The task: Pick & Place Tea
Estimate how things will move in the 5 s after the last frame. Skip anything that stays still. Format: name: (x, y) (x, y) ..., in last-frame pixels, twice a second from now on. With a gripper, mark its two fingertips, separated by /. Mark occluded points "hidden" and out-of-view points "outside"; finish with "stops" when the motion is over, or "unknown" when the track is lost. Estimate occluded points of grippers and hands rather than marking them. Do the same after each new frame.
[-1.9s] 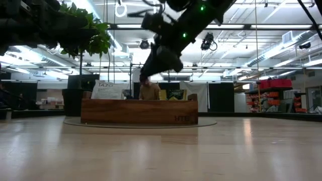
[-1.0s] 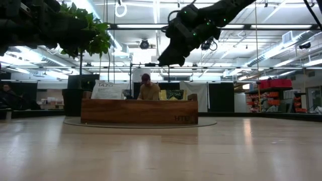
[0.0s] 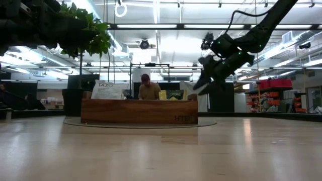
robot's right gripper: (192, 88)/(196, 93) (194, 99)/(201, 106) (188, 107)/(197, 112) (184, 99)/(191, 104) (189, 114)/(197, 117) (192, 117)/(197, 118) (196, 119)/(196, 119) (197, 114)/(197, 114) (192, 98)/(192, 98) (190, 101)/(192, 101) (190, 106)/(196, 110)

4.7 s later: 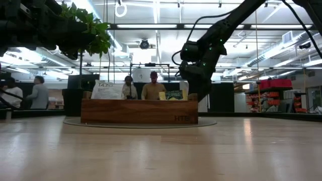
dark green tea packet: hidden hidden hidden hidden hidden hidden (194, 95) (192, 92) (189, 90) (182, 80) (168, 60)
robot's right gripper: (189, 102)/(192, 106) (193, 112)/(198, 114) (196, 118)/(199, 120) (202, 123)/(202, 123) (201, 109)/(201, 109) (199, 91)/(199, 91) (199, 81)/(199, 81) (197, 79)/(197, 79) (193, 77)/(193, 77) (184, 64)/(184, 64) (171, 44)/(171, 44)

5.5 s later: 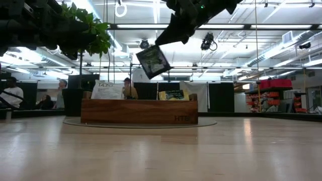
dark green tea packet: (153, 62) (141, 106) (140, 112) (140, 112) (140, 112) (141, 111) (138, 99) (133, 84) (127, 70) (122, 58) (121, 52)
robot's left gripper: (97, 38)/(90, 29) (97, 39)/(90, 30) (97, 39)/(90, 30) (97, 40)/(90, 31) (97, 41)/(90, 32) (97, 41)/(90, 32) (97, 41)/(90, 32) (98, 42)/(91, 32) (108, 40)/(102, 32) (112, 55)/(108, 49) (112, 51)/(111, 50)
robot's right gripper: (157, 43)/(157, 43) (146, 51)/(146, 51) (147, 59)/(144, 62) (138, 94)/(135, 90) (136, 100)/(134, 93) (137, 107)/(136, 100) (135, 96)/(135, 95) (134, 82)/(134, 82) (127, 63)/(127, 63) (119, 52)/(119, 52) (119, 45)/(119, 45)

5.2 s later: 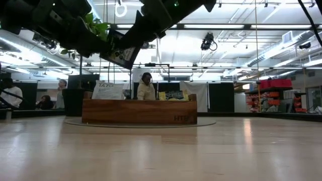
dark green tea packet: (121, 49) (127, 47) (132, 57) (136, 71) (141, 85) (136, 98) (141, 101) (141, 102) (143, 104) stops
robot's left gripper: (112, 49)/(111, 49) (115, 48)/(115, 48) (120, 41)/(120, 41) (131, 63)/(131, 63) (134, 76)/(134, 76) (131, 89)/(131, 89) (136, 89)/(136, 89) (138, 89)/(137, 89) (149, 80)/(145, 77) (164, 63)/(162, 58) (150, 46)/(147, 41)
robot's right gripper: (119, 45)/(119, 46) (148, 26)/(148, 30) (185, 34)/(185, 39) (188, 46)/(188, 50) (189, 49)/(188, 53) (189, 49)/(188, 53) (189, 50)/(189, 53) (189, 51)/(189, 55) (189, 53)/(189, 57) (189, 53)/(189, 57) (187, 47)/(186, 50)

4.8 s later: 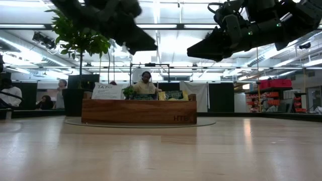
robot's left gripper: (158, 49)/(155, 43) (137, 45)/(134, 39) (117, 48)/(114, 43) (109, 45)/(105, 39) (104, 46)/(100, 40) (100, 43)/(96, 37) (100, 46)/(96, 40) (100, 46)/(95, 41) (99, 50)/(95, 44) (98, 52)/(94, 47) (98, 52)/(94, 47)
robot's right gripper: (187, 51)/(187, 54) (193, 44)/(193, 47) (195, 53)/(195, 57) (188, 56)/(189, 59) (172, 69)/(173, 73) (165, 78)/(166, 81) (159, 93)/(161, 96) (153, 93)/(156, 99) (165, 100)/(167, 103) (170, 97)/(170, 97) (155, 93)/(155, 93)

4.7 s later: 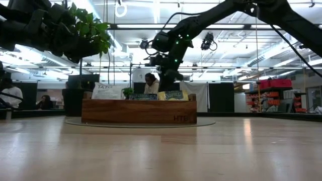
robot's right gripper: (159, 92)/(159, 92) (145, 86)/(145, 86) (138, 91)/(138, 91) (136, 94)/(136, 94) (143, 108)/(143, 108) (147, 116)/(147, 116) (152, 97)/(152, 97) (156, 101)/(160, 101) (160, 114)/(164, 112) (161, 116)/(163, 113) (167, 117)/(167, 116)

